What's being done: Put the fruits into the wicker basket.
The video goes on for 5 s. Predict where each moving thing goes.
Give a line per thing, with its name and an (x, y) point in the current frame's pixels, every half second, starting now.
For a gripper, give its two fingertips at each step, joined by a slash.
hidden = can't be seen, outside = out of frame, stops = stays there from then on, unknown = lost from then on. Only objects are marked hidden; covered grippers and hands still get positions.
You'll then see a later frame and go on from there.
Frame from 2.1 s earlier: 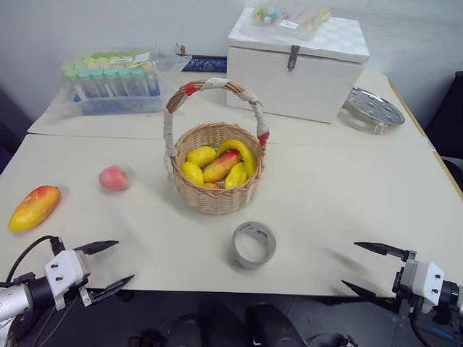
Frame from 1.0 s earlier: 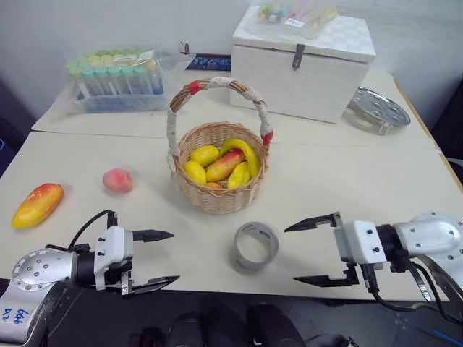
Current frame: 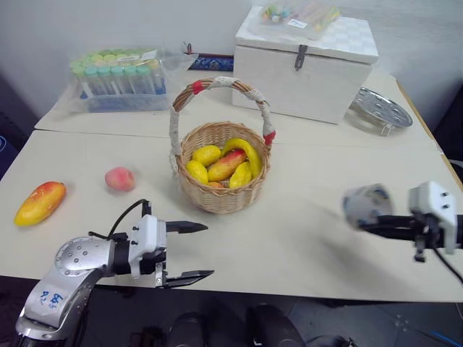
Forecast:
roll of clear tape: (367, 207) (429, 215) stops
red and yellow mango: (35, 207) (35, 207) (35, 207) (35, 207) (33, 207) (28, 206) (31, 198) (128, 170) (216, 156) (218, 170) (218, 170)
left gripper: (208, 228)/(214, 271) (227, 211)/(234, 257) (157, 213)/(176, 245) (57, 220)/(94, 233) (7, 229)/(40, 232) (37, 189)/(48, 191) (40, 188)/(54, 190) (131, 157)/(150, 175) (201, 141)/(219, 169) (146, 166)/(165, 192) (36, 210)/(67, 218)
right gripper: (370, 219)/(359, 227) (430, 219)/(415, 236) (370, 202)/(358, 238) (280, 197)/(271, 243) (267, 194)/(257, 239) (267, 190)/(256, 232) (272, 188)/(258, 230) (304, 178)/(281, 214) (325, 174)/(296, 207) (311, 183)/(287, 220) (283, 195)/(270, 240)

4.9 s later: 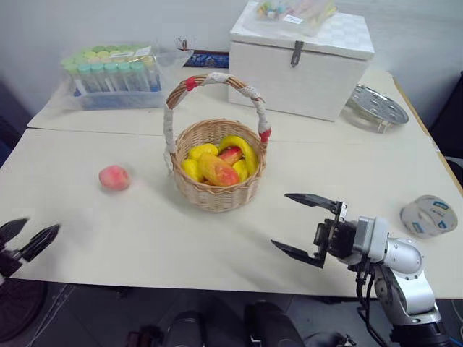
roll of clear tape: (429, 215) (429, 215) (429, 215) (429, 215) (429, 215) (429, 215) (428, 214) (425, 208) (424, 207) (424, 207) hidden
red and yellow mango: (218, 170) (218, 170) (218, 170) (218, 170) (218, 170) (218, 170) (217, 170) (211, 170) (209, 171) (225, 168) (267, 156)
pink peach: (114, 179) (114, 179) (109, 176) (111, 175) (153, 165) (187, 162) (189, 159) (183, 160) (181, 162) (201, 156) (252, 138)
wicker basket with handle: (216, 155) (216, 155) (216, 155) (216, 155) (216, 155) (216, 155) (215, 154) (208, 153) (207, 154) (227, 153) (275, 143)
left gripper: (29, 218)/(60, 225) (64, 178)/(93, 189) (106, 163)/(128, 176) (110, 163)/(127, 179) (155, 149)/(173, 174) (195, 144)/(215, 174) (167, 163)/(181, 196) (146, 174)/(157, 206) (151, 180)/(161, 210) (163, 181)/(172, 212) (175, 179)/(183, 211)
right gripper: (284, 194)/(271, 240) (280, 196)/(268, 241) (271, 180)/(255, 225) (276, 167)/(257, 211) (288, 160)/(268, 202) (297, 157)/(277, 198) (297, 131)/(284, 164) (250, 130)/(247, 160) (243, 133)/(243, 154) (268, 140)/(263, 148) (320, 141)/(304, 150)

